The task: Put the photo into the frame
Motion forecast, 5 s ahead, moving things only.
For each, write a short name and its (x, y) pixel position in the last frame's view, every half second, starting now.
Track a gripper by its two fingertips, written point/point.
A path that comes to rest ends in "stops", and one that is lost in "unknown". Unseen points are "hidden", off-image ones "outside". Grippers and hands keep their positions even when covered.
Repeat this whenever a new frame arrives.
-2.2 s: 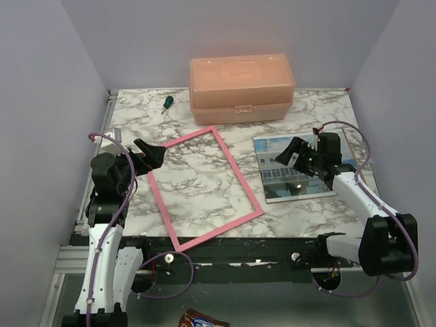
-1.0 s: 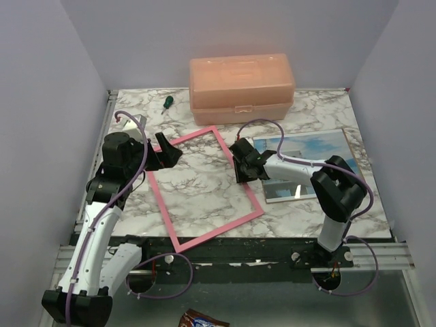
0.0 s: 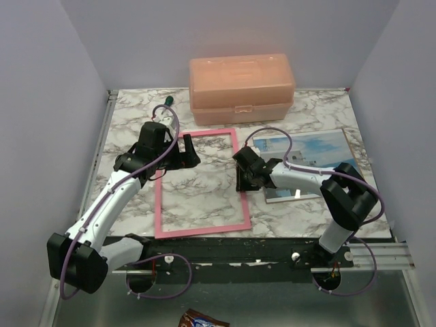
pink wooden picture frame: (200, 180) (193, 184) (191, 185) (191, 185) (192, 184) (199, 177) (200, 179) (203, 181) (209, 178) (214, 168) (220, 166)
robot's left gripper: (177, 162)/(199, 160) (179, 167)/(202, 164) (198, 172)/(220, 170) (223, 191)/(245, 193) (226, 205)/(243, 207) (230, 206)/(235, 207) (230, 208)/(235, 209) (233, 210)/(238, 211) (234, 209)/(239, 211) (226, 182)/(252, 189) (232, 176)/(257, 186)
robot's right gripper: (237, 188)/(245, 188) (219, 196)/(236, 198) (239, 179)/(256, 185) (263, 172)/(280, 181) (263, 176)/(280, 184) (260, 174)/(276, 182) (251, 165)/(261, 174) (247, 163)/(252, 172) (245, 166)/(247, 169) (248, 143)/(251, 146) (252, 141)/(255, 145)

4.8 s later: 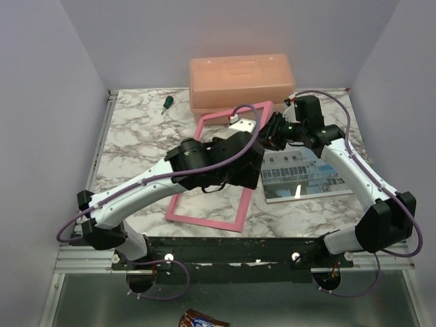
pink wooden picture frame: (219, 166) (220, 166) (219, 166) (213, 169) (197, 160) (186, 160) (186, 159) (206, 154) (206, 155) (203, 158) (199, 164)
robot's left gripper: (227, 169)/(254, 177) (237, 182)/(257, 191) (239, 187)/(246, 190) (227, 179)/(235, 181) (194, 166)/(202, 166) (181, 164)/(187, 162) (185, 161)/(191, 158) (203, 151)/(207, 148) (201, 154)/(204, 151) (190, 160)/(197, 154) (176, 169)/(189, 164)
robot's right gripper: (251, 140)/(255, 143) (252, 138)/(255, 142) (251, 139)/(255, 142) (246, 134)/(260, 145) (247, 144)/(261, 153) (244, 157)/(259, 166) (239, 165)/(255, 173) (240, 164)/(256, 172) (238, 170)/(254, 178) (233, 176)/(250, 182) (234, 178)/(251, 184)

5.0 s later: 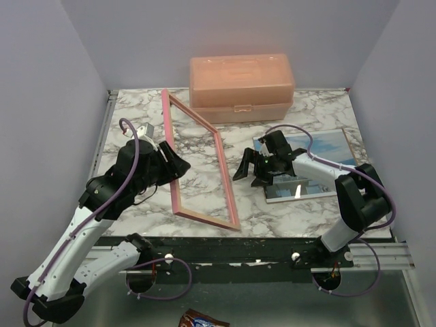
pink wooden picture frame: (199, 164) (210, 171) (210, 172) (204, 173) (203, 174) (210, 174) (211, 175) (211, 175) (212, 175) (208, 174) (206, 174)
robot's left gripper: (176, 169)/(189, 164) (178, 180)/(183, 178) (176, 185)/(181, 183) (165, 190)/(182, 185) (166, 198)/(183, 194) (168, 199)/(186, 196) (165, 204)/(185, 202) (159, 202)/(182, 200) (157, 181)/(182, 176) (171, 179)/(194, 175) (176, 184)/(198, 181)
robot's right gripper: (234, 178)/(251, 184) (237, 183)/(253, 188) (244, 186)/(250, 187) (244, 186)/(245, 186) (245, 185)/(247, 185) (252, 186)/(254, 186) (254, 185)/(256, 186) (254, 185)/(256, 185) (253, 185)/(255, 185) (248, 184)/(250, 184) (246, 184)/(249, 184)

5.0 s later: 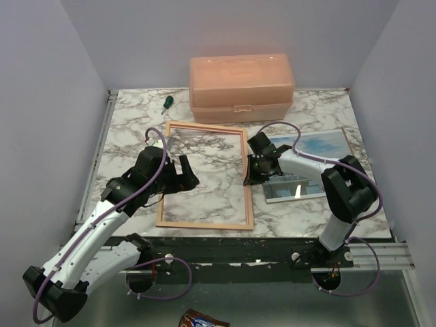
pink wooden picture frame: (206, 174) (206, 178) (206, 178) (206, 178) (206, 178) (204, 178) (204, 178) (204, 178) (204, 178) (202, 178) (197, 178)
robot's left gripper: (176, 184)/(198, 181) (179, 185)/(201, 182) (181, 187)/(203, 184) (189, 187)/(210, 184) (198, 189)/(218, 186) (212, 185)/(231, 183) (241, 185)/(257, 183) (254, 185)/(269, 182) (259, 180)/(273, 177) (248, 183)/(262, 180) (244, 180)/(258, 177)
robot's right gripper: (246, 184)/(249, 184) (246, 184)/(250, 185) (245, 184)/(250, 185) (240, 182)/(253, 184) (234, 182)/(249, 184) (238, 176)/(256, 180) (274, 166)/(290, 175) (276, 171)/(293, 179) (274, 170)/(290, 178) (272, 170)/(288, 179) (267, 169)/(283, 177)

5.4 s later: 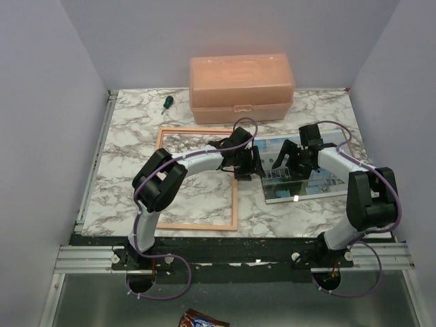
robot's left gripper: (251, 178)/(264, 175) (255, 180)/(267, 176) (258, 181)/(267, 177) (256, 183)/(265, 180) (258, 188)/(267, 184) (261, 189)/(269, 186) (265, 191)/(273, 188) (269, 195)/(269, 194) (267, 192)/(268, 192) (263, 192)/(264, 191) (257, 190)/(268, 186)
robot's right gripper: (275, 167)/(293, 176) (277, 166)/(295, 176) (263, 165)/(278, 174) (268, 163)/(285, 173) (318, 158)/(332, 175) (316, 161)/(330, 178) (302, 154)/(314, 169) (299, 153)/(311, 168) (297, 160)/(310, 175) (296, 168)/(311, 183) (297, 166)/(312, 181)

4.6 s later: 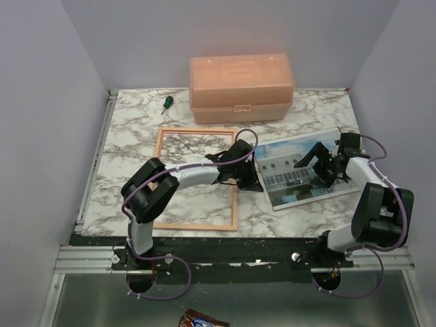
clear glass pane: (304, 165) (304, 164) (305, 164) (306, 164) (279, 159) (256, 169) (249, 172) (247, 174) (245, 176) stops
robot's left gripper: (262, 189)/(262, 189) (258, 192)/(269, 188) (265, 192)/(271, 190) (266, 189)/(266, 189) (242, 179)/(242, 179) (213, 191)/(214, 190) (207, 192)/(208, 192) (215, 194)/(215, 194) (221, 206)/(228, 198) (215, 206)/(223, 198) (216, 213)/(225, 205)
robot's right gripper: (297, 166)/(311, 181) (296, 169)/(310, 185) (291, 166)/(304, 181) (289, 165)/(301, 180) (284, 167)/(296, 182) (258, 175)/(271, 186) (248, 203)/(262, 215) (242, 191)/(255, 204) (242, 184)/(254, 197) (252, 180)/(261, 195) (255, 171)/(261, 185)

